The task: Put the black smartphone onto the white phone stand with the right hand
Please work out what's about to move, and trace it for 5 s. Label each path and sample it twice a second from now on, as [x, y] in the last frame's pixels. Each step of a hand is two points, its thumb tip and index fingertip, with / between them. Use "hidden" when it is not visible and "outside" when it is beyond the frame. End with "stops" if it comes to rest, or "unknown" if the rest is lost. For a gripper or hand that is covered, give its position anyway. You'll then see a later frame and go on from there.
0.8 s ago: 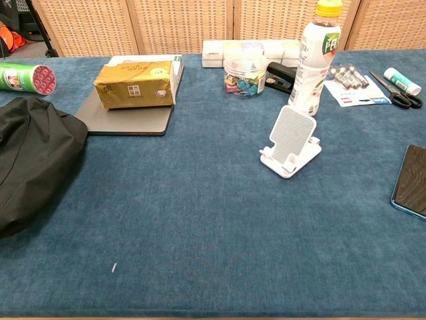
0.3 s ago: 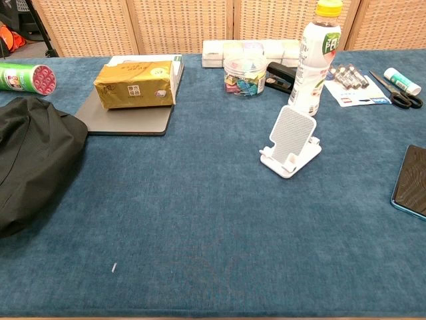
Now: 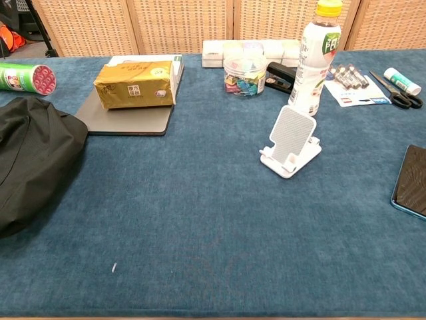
black smartphone: [423, 183] [423, 183] [423, 183] [424, 182] [425, 163] [413, 96] [378, 50] [341, 48] [324, 57] [318, 67] [314, 74]
right hand: outside [425, 167]/[404, 129] [425, 175]/[404, 139] [425, 182]/[406, 148] [425, 165]/[414, 135] [424, 103]/[395, 66] [405, 76]/[352, 17] [362, 84]/[313, 17] [340, 92]/[293, 30] [335, 93]/[287, 43] [332, 96]/[284, 48]

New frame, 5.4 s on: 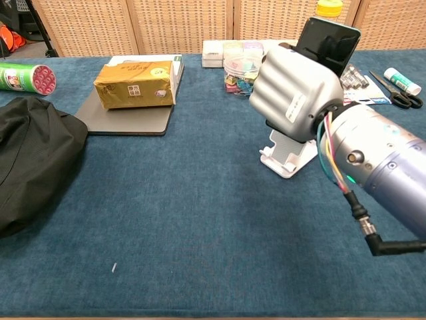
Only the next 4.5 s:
black smartphone: [310, 79] [306, 90] [303, 97] [302, 107] [301, 112] stops
right hand: [329, 99]/[281, 51] [326, 106]/[279, 63] [323, 113]/[276, 72] [322, 122]/[276, 82] [321, 127]/[274, 87] [320, 130]/[272, 90] [320, 129]/[270, 88] [320, 132]/[258, 93] [329, 124]/[259, 83] [362, 73]/[273, 30]

